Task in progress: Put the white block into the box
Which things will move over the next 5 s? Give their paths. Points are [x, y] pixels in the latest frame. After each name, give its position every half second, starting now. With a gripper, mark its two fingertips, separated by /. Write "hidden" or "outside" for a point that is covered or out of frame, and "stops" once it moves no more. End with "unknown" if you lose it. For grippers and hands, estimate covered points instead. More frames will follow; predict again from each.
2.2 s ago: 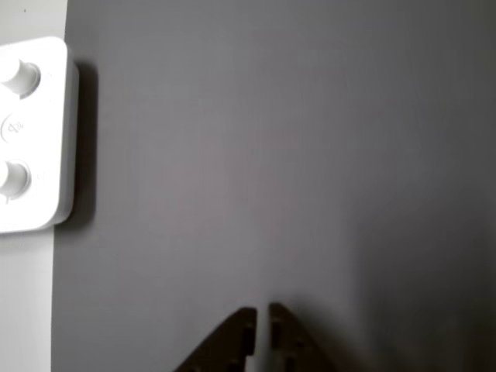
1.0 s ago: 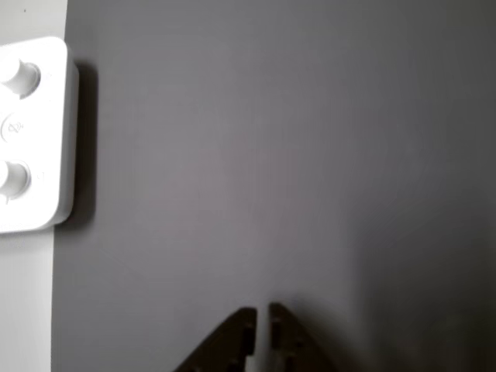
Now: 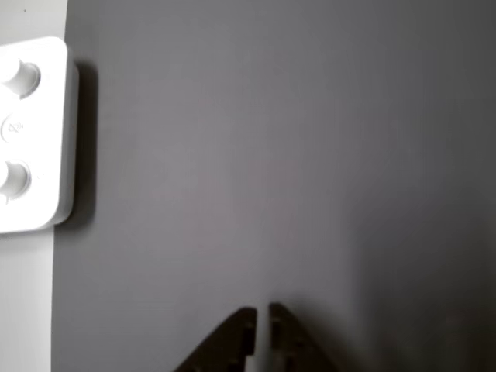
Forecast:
white block: hidden hidden hidden hidden hidden [398, 162] [339, 216] [309, 246] [303, 304] [281, 295] [259, 283]

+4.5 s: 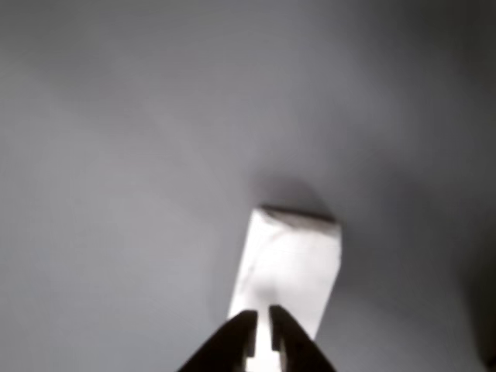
white block: [281, 295] [259, 283] [249, 269] [249, 255] [239, 253] [214, 258] [211, 260] [206, 272] [204, 287] [206, 296] [206, 297]
black gripper: [251, 312]/[274, 307] [251, 312]/[275, 307] [251, 312]/[275, 308] [251, 312]/[275, 308] [182, 302]/[274, 304] [151, 303]/[274, 304] [132, 304]/[274, 304] [129, 305]/[273, 304] stops

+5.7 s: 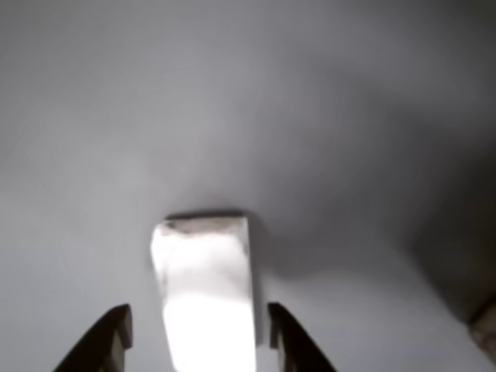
white block: [205, 300] [201, 307] [199, 312] [207, 314] [206, 320] [213, 322] [227, 322] stops
black gripper: [126, 305]/[273, 304] [126, 305]/[272, 304] [128, 305]/[272, 304] [131, 305]/[273, 304] [141, 304]/[273, 303] [158, 303]/[274, 303] [176, 302]/[277, 304] stops

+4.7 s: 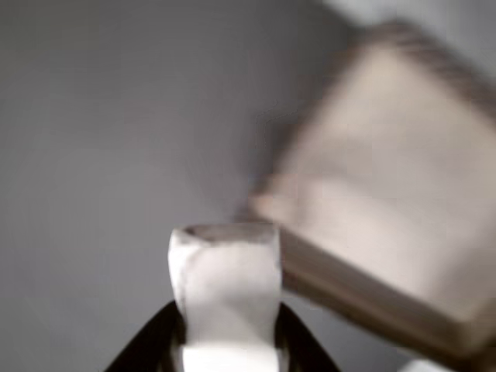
white block: [227, 322] [227, 322] [227, 320] [227, 319] [227, 318] [227, 318] [215, 307] [200, 294] [261, 286] [371, 283] [459, 281]
black gripper: [176, 302]/[277, 304] [176, 302]/[277, 304] [176, 302]/[277, 304] [176, 302]/[277, 304] [176, 302]/[277, 304] [177, 302]/[277, 304] [150, 305]/[275, 304] [116, 307]/[274, 303] [139, 309]/[273, 304] [201, 311]/[274, 306] [251, 312]/[274, 307]

